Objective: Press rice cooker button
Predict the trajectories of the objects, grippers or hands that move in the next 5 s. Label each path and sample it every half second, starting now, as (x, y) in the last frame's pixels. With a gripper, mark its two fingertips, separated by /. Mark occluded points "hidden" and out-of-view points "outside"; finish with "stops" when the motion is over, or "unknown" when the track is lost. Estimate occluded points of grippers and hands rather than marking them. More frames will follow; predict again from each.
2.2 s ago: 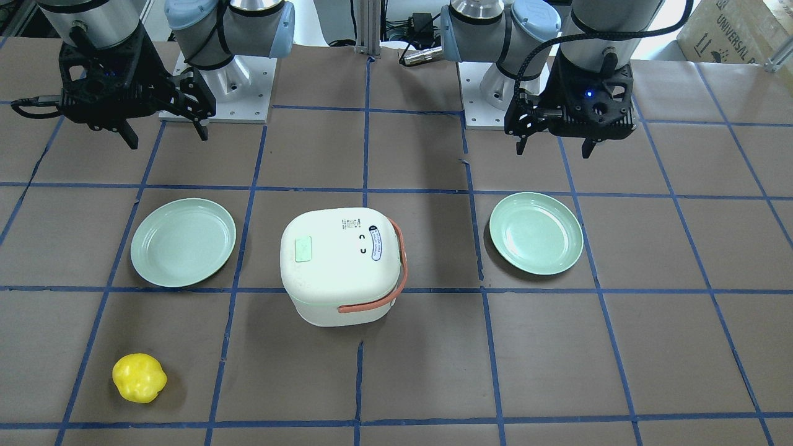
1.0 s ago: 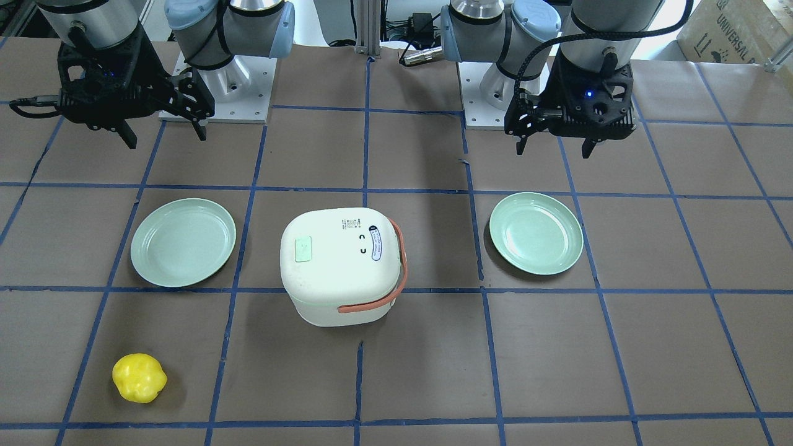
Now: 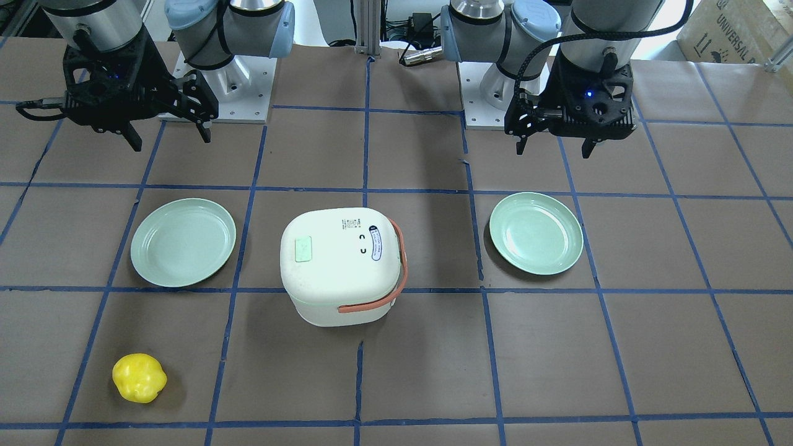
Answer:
robot's right gripper: (206, 140)/(142, 147) (202, 139)/(137, 146) (194, 143)/(127, 149) (202, 147)/(136, 154) (220, 165)/(158, 174) (212, 166)/(149, 174) (202, 151)/(139, 156) (199, 157)/(134, 161) (188, 164)/(155, 167) (181, 181)/(180, 182) (223, 210)/(223, 210)

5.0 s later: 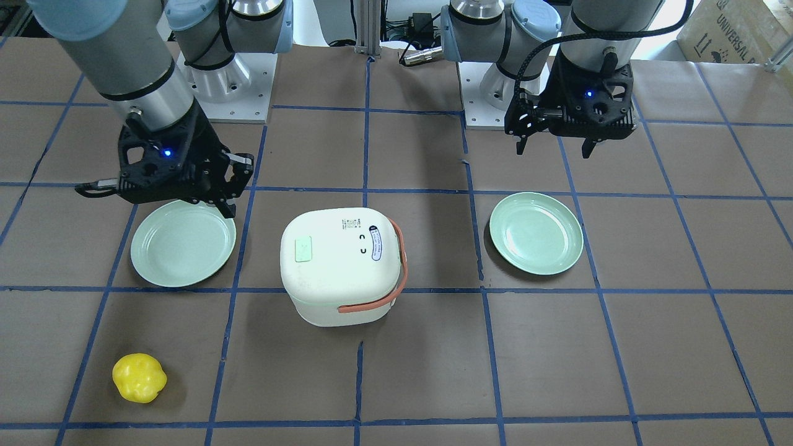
white rice cooker lid: (339, 255) (339, 255) (339, 255) (339, 255) (339, 255) (339, 255) (339, 255) (338, 255) (338, 252) (338, 249) (353, 234)
robot's right gripper: (229, 213)/(228, 213) (259, 231)/(258, 231) (274, 238)/(274, 238) (291, 240)/(290, 240) (295, 244)/(295, 244) (298, 243)/(298, 243) (301, 245)/(301, 245) (302, 247)/(302, 247) (301, 247)/(301, 248) (302, 229)/(296, 230) (300, 212)/(255, 220)

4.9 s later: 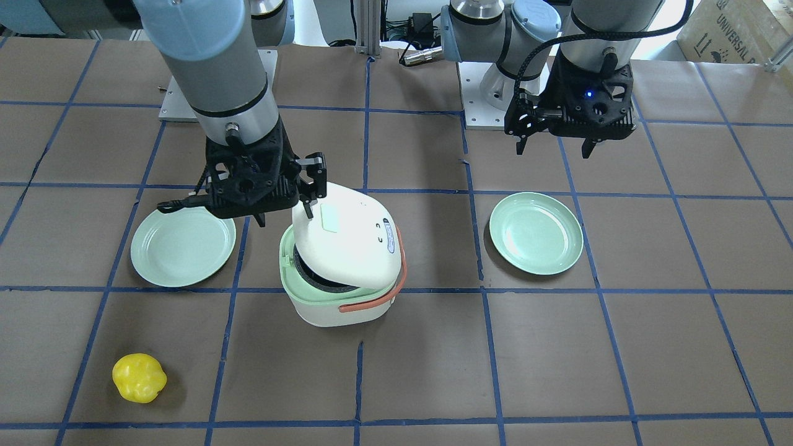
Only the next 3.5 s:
white rice cooker lid: (348, 237) (373, 225) (390, 217) stops
robot's right gripper: (306, 216)/(268, 222) (253, 207)/(182, 216) (209, 209)/(135, 219) (200, 181)/(129, 191) (202, 168)/(132, 178) (202, 163)/(132, 173) (204, 154)/(136, 164) (204, 153)/(136, 163)

